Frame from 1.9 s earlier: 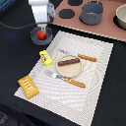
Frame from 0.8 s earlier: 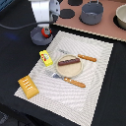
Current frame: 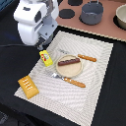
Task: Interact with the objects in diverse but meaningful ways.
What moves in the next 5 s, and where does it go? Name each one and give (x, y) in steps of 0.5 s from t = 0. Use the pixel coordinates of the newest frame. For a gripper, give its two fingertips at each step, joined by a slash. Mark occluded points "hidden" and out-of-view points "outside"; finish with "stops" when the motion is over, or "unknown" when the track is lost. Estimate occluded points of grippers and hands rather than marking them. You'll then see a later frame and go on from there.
yellow butter box: (46, 58) (46, 58) (46, 58) (45, 59) (44, 60) (46, 59) (59, 44) (69, 37) (77, 37) (80, 42) (80, 43)
gripper: (44, 41)/(47, 37) (44, 46)/(48, 43) (44, 54)/(48, 51) (43, 59)/(47, 56) (41, 62)/(46, 59) (43, 61)/(48, 58) (58, 45)/(62, 42) (68, 36)/(72, 33) (77, 39)/(80, 36) (80, 44)/(83, 41) (81, 45)/(83, 41)

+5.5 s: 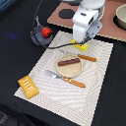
brown toy sausage: (69, 62) (69, 62) (69, 62) (69, 62) (69, 62) (69, 62) (69, 62) (69, 62) (71, 61) (77, 54) (83, 37)
gripper: (87, 39)/(90, 35) (90, 33)/(93, 29) (85, 41)/(89, 37) (80, 51)/(81, 46) (76, 57)/(74, 52) (74, 60)/(71, 56) (72, 62)/(69, 58) (72, 63)/(69, 59) (72, 63)/(69, 59) (80, 55)/(77, 51) (88, 35)/(83, 31)

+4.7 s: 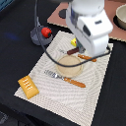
brown toy sausage: (79, 50) (86, 28) (92, 11) (93, 5) (94, 1) (95, 0) (95, 1) (93, 5) (92, 10) (93, 15) (93, 16)
gripper: (83, 48)/(80, 43) (91, 27)/(86, 23) (98, 8)/(92, 6) (97, 3)/(91, 1) outside outside outside (97, 5)/(92, 3) (96, 2)/(91, 1) outside outside

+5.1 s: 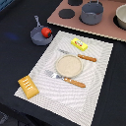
brown toy sausage: (93, 16) (93, 16) (93, 16) (93, 16) (93, 16) (93, 16) (93, 16) (93, 16) (94, 15) (95, 14) (96, 12)
gray cooking pot: (92, 13) (92, 13) (92, 13) (92, 13) (92, 13) (92, 13) (92, 13) (92, 13) (92, 13) (94, 11) (95, 10)
gripper: outside outside outside (111, 2)/outside (109, 6)/(104, 4) (106, 13)/(102, 10) (104, 16)/(100, 13) (104, 16)/(100, 13) (102, 18)/(98, 16) (101, 22)/(97, 20) (107, 16)/(103, 14)

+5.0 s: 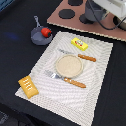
brown toy sausage: (96, 12) (95, 3) (91, 1) (87, 1) (84, 2) (81, 2) (78, 2) (78, 3) (77, 4) (74, 5) (68, 5)
gray cooking pot: (95, 10) (94, 2) (90, 0) (86, 0) (83, 1) (80, 1) (78, 1) (77, 2) (76, 2) (73, 3) (67, 3)
gripper: (107, 16)/(103, 14) (110, 5)/(105, 2) (105, 3)/(100, 1) (100, 5)/(95, 3) (96, 7)/(91, 5) (94, 6)/(89, 4) (91, 6)/(86, 4) (88, 8)/(84, 6) (85, 11)/(83, 8) (81, 11)/(78, 8) (75, 10)/(72, 7)

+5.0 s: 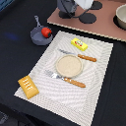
brown toy sausage: (68, 5) (65, 5) (66, 6) (65, 7) (66, 7) (66, 7) (66, 7) (66, 7) (66, 7) (66, 7) hidden
gray cooking pot: (67, 3) (65, 4) (66, 4) (64, 6) stops
gripper: (75, 10)/(72, 7) (73, 11)/(71, 8) (74, 12)/(71, 9) (73, 14)/(70, 11) (75, 11)/(72, 9) outside outside outside (80, 2)/outside (75, 12)/(73, 9) (69, 26)/(69, 22)

